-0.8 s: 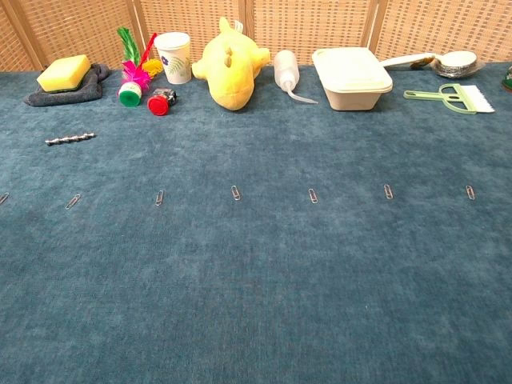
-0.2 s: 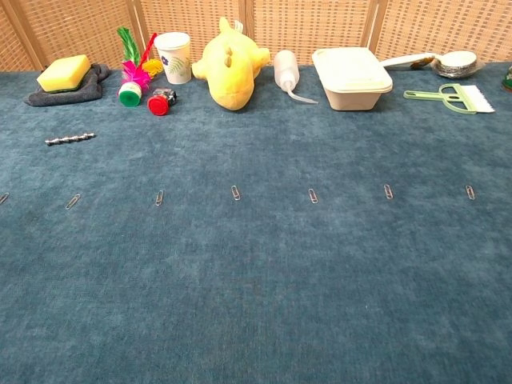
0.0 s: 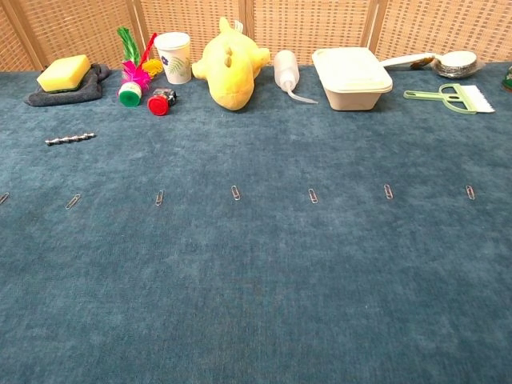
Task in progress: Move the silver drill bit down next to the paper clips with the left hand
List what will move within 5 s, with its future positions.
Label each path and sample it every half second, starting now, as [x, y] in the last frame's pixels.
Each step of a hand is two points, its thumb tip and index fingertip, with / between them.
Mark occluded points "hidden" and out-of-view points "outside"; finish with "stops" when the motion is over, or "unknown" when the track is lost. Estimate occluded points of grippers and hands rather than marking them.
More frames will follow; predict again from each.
silver drill bit: [70, 139] [70, 139] [70, 139] [70, 139] [70, 139] [70, 139] [70, 139] [68, 138] [67, 135] [74, 123] [89, 114]
left robot hand: outside outside outside [53, 118]/[58, 103] [67, 131]/[71, 115] [80, 139]/[83, 124] [84, 142]/[85, 130] [80, 142]/[80, 133] [77, 140]/[77, 132] [81, 128]/[82, 120] [95, 118]/[97, 110]

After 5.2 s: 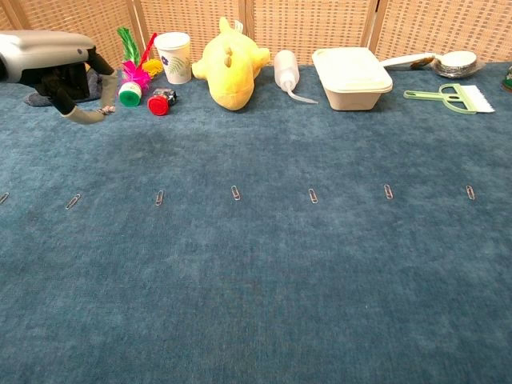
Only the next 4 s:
silver drill bit: [95, 113] [158, 157] [171, 176] [168, 180] [162, 174] [83, 126] [74, 122] [99, 147] [109, 157]
metal paper clip: [159, 198] [159, 198] [159, 198] [157, 195] [145, 185] [64, 136] [58, 132] [77, 150] [85, 158]
left robot hand: [102, 117]/[105, 108] [163, 162]/[166, 152] [177, 181]/[181, 172] [174, 185]/[177, 175] [169, 178]/[172, 168] [90, 130]/[94, 122] [82, 125]/[84, 117] [74, 137]/[96, 96] outside

